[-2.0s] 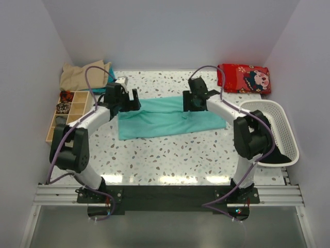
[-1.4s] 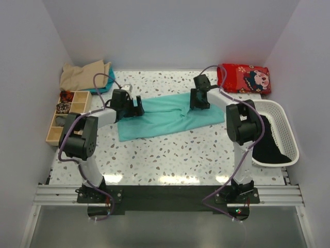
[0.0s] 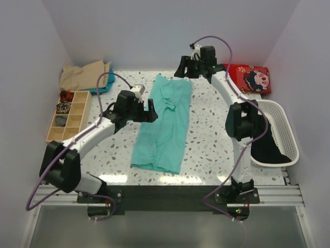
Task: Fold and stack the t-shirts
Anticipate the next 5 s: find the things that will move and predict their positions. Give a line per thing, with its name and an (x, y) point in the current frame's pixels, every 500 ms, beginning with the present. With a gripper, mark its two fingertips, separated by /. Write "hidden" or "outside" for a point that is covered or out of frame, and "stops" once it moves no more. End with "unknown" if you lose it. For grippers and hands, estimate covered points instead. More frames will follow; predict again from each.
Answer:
mint green t-shirt: (164, 125) (164, 125) (164, 124) (163, 123) (160, 120) (160, 121) (159, 124) (158, 126) (158, 126) (158, 127) (158, 130)
robot's left gripper: (142, 116)/(158, 117) (154, 108)/(167, 110) (174, 85)/(183, 88) (170, 90)/(179, 92) (160, 87)/(171, 89) (163, 94)/(173, 96) (161, 103)/(170, 105) (151, 102)/(164, 105) (138, 151)/(151, 152) (138, 160)/(151, 161) (133, 162)/(148, 161)
robot's right gripper: (174, 76)/(183, 76) (182, 107)/(191, 108) (186, 112)/(196, 113) (181, 117)/(191, 116) (177, 127)/(187, 126) (177, 128)/(186, 127) (178, 130)/(187, 129) (184, 141)/(194, 140) (188, 152)/(197, 151) (186, 156)/(195, 156) (186, 164)/(194, 164)

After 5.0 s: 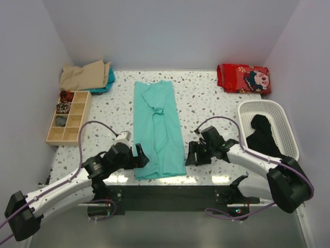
mint green t-shirt: (158, 131) (158, 131) (158, 131) (158, 131) (158, 131) (158, 131) (158, 131) (157, 129) (156, 122) (157, 118) (157, 115)
robot's left gripper: (133, 161)/(148, 160) (129, 163)/(146, 161) (133, 173)/(150, 172) (139, 178)/(150, 177) (138, 178)/(150, 177) (136, 176)/(147, 174) (140, 175)/(142, 175) (143, 173)/(143, 173) (147, 152)/(148, 152) (142, 136)/(142, 136) (141, 125)/(142, 125)
robot's right gripper: (185, 164)/(194, 164) (182, 161)/(191, 161) (184, 170)/(192, 170) (178, 174)/(184, 174) (179, 173)/(185, 172) (178, 172)/(185, 172) (180, 172)/(185, 172) (181, 168)/(181, 168) (174, 147)/(174, 147) (175, 130)/(175, 130) (173, 121)/(175, 120)

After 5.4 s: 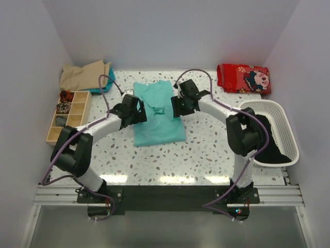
mint green t-shirt: (158, 114) (158, 114) (158, 113) (159, 113) (159, 113) (159, 113) (159, 113) (158, 113) (159, 115) (161, 120) (162, 111)
robot's left gripper: (127, 121)/(143, 118) (137, 116)/(152, 115) (142, 123)/(157, 123) (140, 123)/(154, 123) (135, 113)/(151, 112) (130, 139)/(145, 137) (137, 144)/(147, 142) (143, 143)/(147, 142) (142, 143)/(142, 143) (142, 145)/(142, 145) (145, 122)/(145, 122)
robot's right gripper: (174, 116)/(183, 114) (171, 111)/(178, 110) (170, 121)/(175, 120) (174, 119)/(180, 118) (179, 106)/(189, 104) (187, 130)/(196, 130) (182, 133)/(190, 133) (180, 134)/(181, 134) (181, 136)/(181, 136) (180, 141)/(181, 141) (180, 113)/(181, 113)

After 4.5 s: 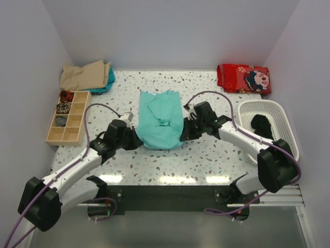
mint green t-shirt: (161, 120) (162, 111) (160, 104) (158, 94) (157, 88) (157, 88) (156, 91) (159, 114) (160, 127) (159, 132) (159, 132)
robot's left gripper: (142, 143)/(142, 143) (145, 121)/(145, 121) (142, 97)/(142, 97) (139, 81)/(139, 81) (131, 76)/(143, 74) (132, 91)/(144, 89) (140, 93)/(146, 92) (144, 110)/(145, 110) (136, 141)/(148, 140) (130, 125)/(145, 124) (132, 119)/(147, 118)
robot's right gripper: (180, 139)/(181, 139) (181, 112)/(181, 112) (176, 93)/(177, 93) (175, 80)/(178, 80) (173, 74)/(182, 75) (172, 84)/(181, 85) (165, 91)/(167, 92) (171, 114)/(171, 114) (179, 131)/(189, 129) (180, 134)/(190, 133) (177, 128)/(185, 127)

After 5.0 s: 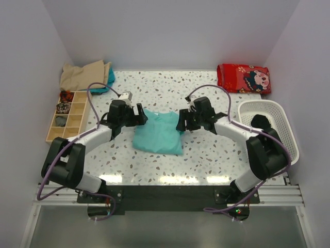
mint green t-shirt: (159, 132) (159, 132) (159, 132) (159, 128) (158, 118) (162, 107) (160, 96) (160, 96) (161, 98) (162, 109) (164, 121)
robot's left gripper: (132, 119)/(147, 118) (139, 119)/(143, 119) (141, 119)/(141, 119) (141, 110)/(141, 110) (138, 101)/(138, 101) (146, 93)/(146, 92) (136, 83)/(146, 82) (130, 80)/(143, 79) (144, 85)/(154, 85) (146, 103)/(156, 101) (145, 119)/(156, 120)
robot's right gripper: (176, 128)/(185, 127) (179, 127)/(180, 127) (179, 126)/(180, 125) (179, 120)/(180, 120) (181, 108)/(181, 108) (181, 99)/(182, 99) (177, 88)/(185, 86) (183, 72)/(192, 71) (162, 90)/(168, 90) (163, 104)/(170, 104) (170, 126)/(177, 124)

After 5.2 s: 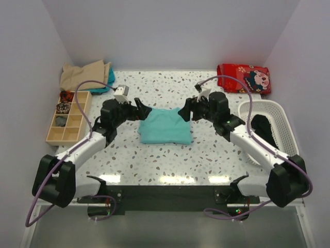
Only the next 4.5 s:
robot's left gripper: (137, 108)/(151, 109) (126, 119)/(141, 116) (118, 121)/(134, 118) (119, 120)/(135, 116) (120, 130)/(136, 127) (129, 130)/(144, 128) (140, 129)/(151, 129) (148, 133)/(150, 133) (131, 124)/(146, 123) (144, 105)/(157, 106)
robot's right gripper: (178, 113)/(188, 109) (192, 116)/(204, 113) (200, 118)/(214, 117) (201, 115)/(216, 114) (198, 117)/(212, 116) (191, 127)/(204, 126) (190, 129)/(203, 128) (188, 130)/(201, 129) (193, 125)/(207, 124) (183, 113)/(196, 112)

